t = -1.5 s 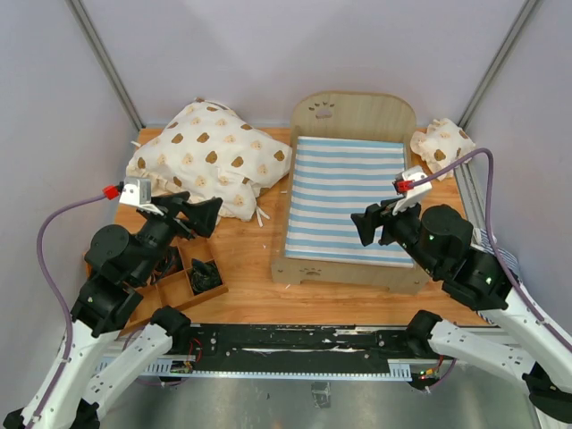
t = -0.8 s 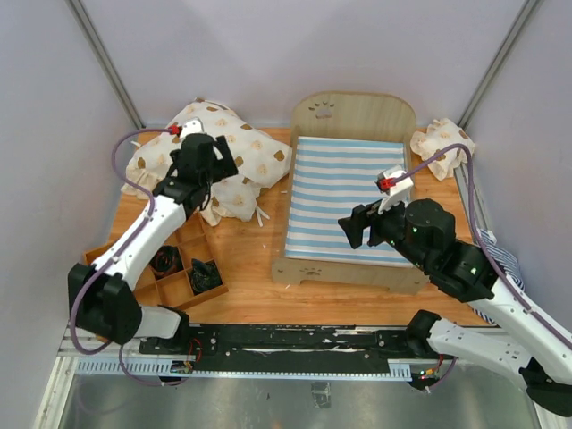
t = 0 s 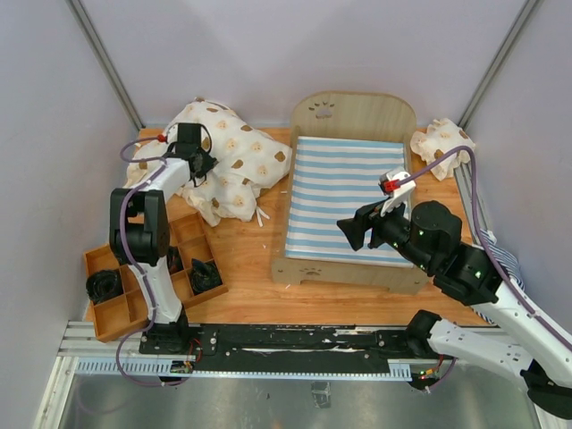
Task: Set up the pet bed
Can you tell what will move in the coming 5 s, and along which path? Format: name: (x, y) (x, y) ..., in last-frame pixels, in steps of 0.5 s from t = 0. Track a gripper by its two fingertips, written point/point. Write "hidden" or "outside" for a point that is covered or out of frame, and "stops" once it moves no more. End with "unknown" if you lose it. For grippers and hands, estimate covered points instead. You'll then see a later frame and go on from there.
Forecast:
large bear-print cushion: (212, 161) (233, 172) (254, 183) (273, 215) (283, 229) (319, 209) (341, 200) (340, 202) (347, 195) (348, 205) (349, 206)
robot's left gripper: (210, 166)/(210, 166) (206, 116)/(206, 116) (241, 117)/(241, 117) (255, 208)/(255, 208) (250, 207)/(250, 207) (267, 168)/(267, 168) (307, 144)/(307, 144) (317, 172)/(317, 172) (321, 140)/(321, 140) (289, 163)/(305, 167) (264, 185)/(283, 184)
robot's right gripper: (339, 220)/(361, 208) (334, 203)/(354, 193) (344, 182)/(366, 174) (327, 198)/(351, 187) (304, 196)/(322, 189) (341, 181)/(341, 181) (388, 167)/(389, 167) (389, 192)/(390, 192) (398, 168)/(398, 168) (398, 206)/(423, 210) (417, 240)/(432, 256)

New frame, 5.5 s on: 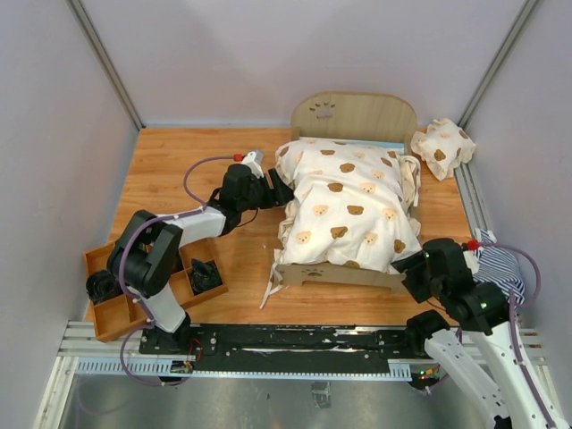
large bear-print cushion: (349, 206) (331, 205) (309, 201) (308, 185) (310, 184) (315, 183) (320, 181) stops
wooden pet bed with striped mattress: (351, 198) (331, 193) (305, 187) (300, 174) (299, 173) (302, 173) (306, 173) stops
robot's left gripper: (281, 196)/(295, 194) (288, 200)/(288, 199) (257, 216)/(258, 215) (264, 218)/(274, 212) (248, 208)/(265, 204) (267, 224)/(285, 222) (273, 202)/(273, 202) (270, 162)/(270, 162) (258, 156)/(258, 156) stops
robot's right gripper: (396, 264)/(405, 280) (394, 264)/(398, 272) (382, 235)/(388, 239) (390, 198)/(399, 201) (374, 222)/(391, 221) (317, 281)/(327, 274) (311, 266)/(311, 266) (311, 232)/(311, 232) (300, 212)/(301, 211) (301, 213)/(301, 213) (312, 221)/(312, 221)

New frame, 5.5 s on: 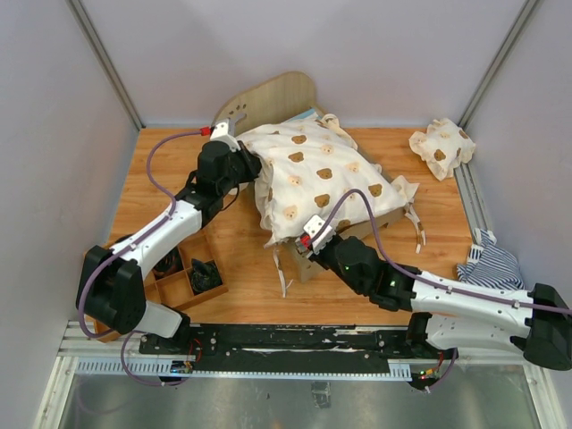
large bear-print cushion: (321, 180) (316, 182) (311, 183) (308, 183) (307, 185) (307, 186) (308, 182) (312, 180) (318, 179) (323, 179) (322, 186)
robot's left gripper: (262, 160)/(262, 160) (259, 170)/(261, 169) (237, 166)/(255, 164) (257, 205)/(274, 210) (284, 223)/(301, 229) (275, 214)/(281, 216) (298, 245)/(312, 256) (311, 249)/(311, 249) (309, 234)/(309, 234) (310, 229)/(323, 236) (307, 249)/(315, 260)
robot's right gripper: (310, 235)/(311, 234) (321, 242)/(337, 237) (329, 233)/(341, 237) (349, 226)/(350, 226) (365, 207)/(367, 207) (359, 221)/(373, 224) (348, 233)/(358, 237) (365, 226)/(370, 228) (374, 222)/(381, 222) (356, 237)/(370, 240) (369, 238)/(371, 239)

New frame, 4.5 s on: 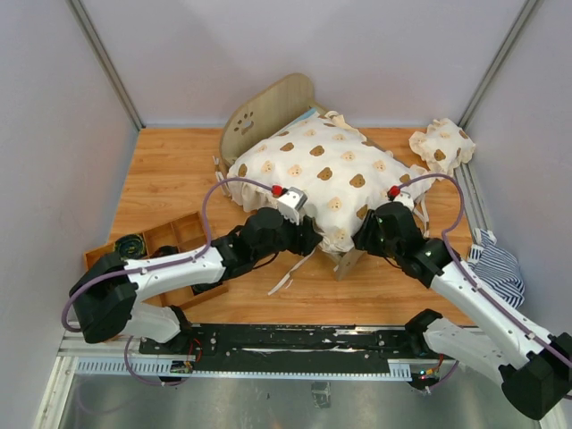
large bear-print cushion: (324, 179) (322, 187) (320, 191) (319, 191) (318, 191) (318, 190) (312, 185) (307, 179) stops
wooden pet bed with striped mattress: (311, 174) (307, 178) (304, 180) (303, 180) (302, 181) (302, 180) (297, 175) (291, 171) stops
robot's left gripper: (308, 229)/(322, 236) (309, 252)/(317, 262) (329, 281)/(334, 292) (338, 294)/(342, 304) (337, 271)/(344, 279) (338, 261)/(347, 271) (331, 270)/(331, 270) (331, 287)/(331, 287) (322, 263)/(322, 263) (324, 246)/(324, 246) (323, 244)/(323, 244)
robot's right gripper: (356, 238)/(370, 241) (369, 238)/(372, 239) (371, 241)/(374, 242) (371, 240)/(374, 242) (371, 240)/(374, 242) (371, 239)/(374, 240) (368, 231)/(371, 233) (363, 219)/(365, 221) (352, 216)/(364, 215) (326, 250)/(328, 245) (296, 281)/(295, 274)

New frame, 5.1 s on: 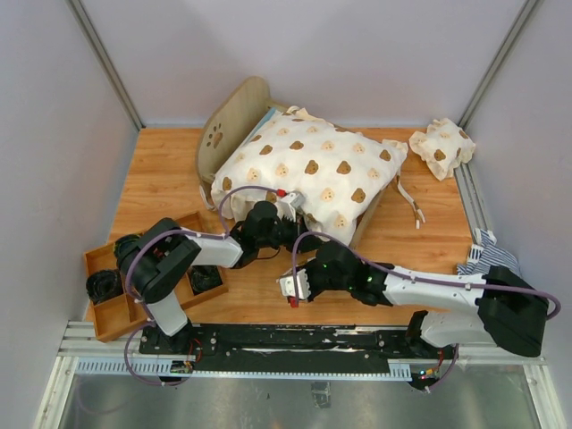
robot's left gripper: (322, 244)/(322, 244) (320, 246)/(320, 246) (318, 245)/(318, 245) (318, 245)/(318, 245) (309, 245)/(309, 245) (301, 268)/(301, 268) (301, 265)/(309, 269) (318, 260)/(326, 269) (327, 248)/(327, 248) (324, 242)/(324, 242) (323, 243)/(323, 243)
robot's right gripper: (294, 278)/(292, 271) (292, 272)/(287, 264) (289, 274)/(284, 267) (285, 276)/(285, 276) (293, 279)/(293, 279) (320, 272)/(320, 272) (335, 267)/(335, 266) (339, 268)/(339, 268) (341, 266)/(341, 266) (340, 263)/(341, 263) (332, 255)/(332, 254)

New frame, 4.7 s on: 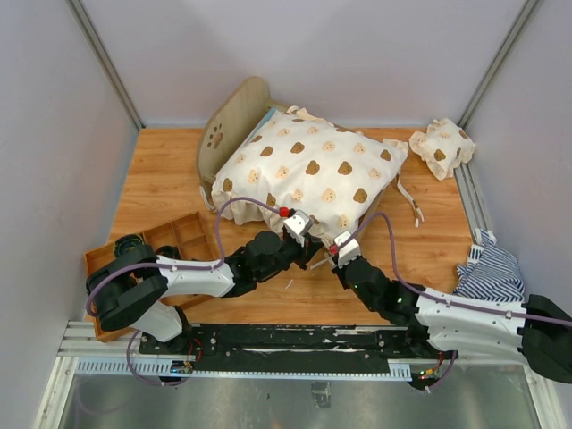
robot's left gripper: (324, 242)/(324, 242) (324, 241)/(324, 241) (309, 232)/(316, 234) (301, 258)/(307, 263) (312, 255)/(314, 257) (311, 239)/(315, 242) (313, 242)/(317, 244) (305, 249)/(311, 252) (312, 251)/(317, 256) (319, 243)/(325, 248) (323, 244)/(323, 244)
robot's right gripper: (337, 258)/(338, 258) (331, 254)/(332, 254) (329, 250)/(329, 250) (327, 250)/(327, 249) (323, 254)/(323, 253) (322, 255)/(322, 254) (323, 253)/(323, 253) (323, 252)/(323, 252) (323, 252)/(323, 251) (323, 252)/(323, 251) (324, 261)/(327, 253)

